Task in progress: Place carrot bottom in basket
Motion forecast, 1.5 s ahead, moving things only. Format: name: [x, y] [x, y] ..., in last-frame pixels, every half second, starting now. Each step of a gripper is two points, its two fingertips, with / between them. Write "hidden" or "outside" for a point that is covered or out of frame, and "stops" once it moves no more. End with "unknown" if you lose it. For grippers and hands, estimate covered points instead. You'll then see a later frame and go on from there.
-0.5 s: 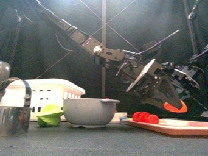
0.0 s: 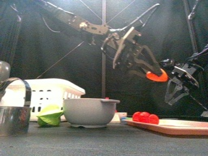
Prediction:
orange carrot bottom: [158, 76] [101, 54] [62, 72] [46, 94]
left gripper: [161, 75]/[152, 78] [102, 50]/[96, 55] [63, 70]/[59, 75] [48, 93]/[41, 96]

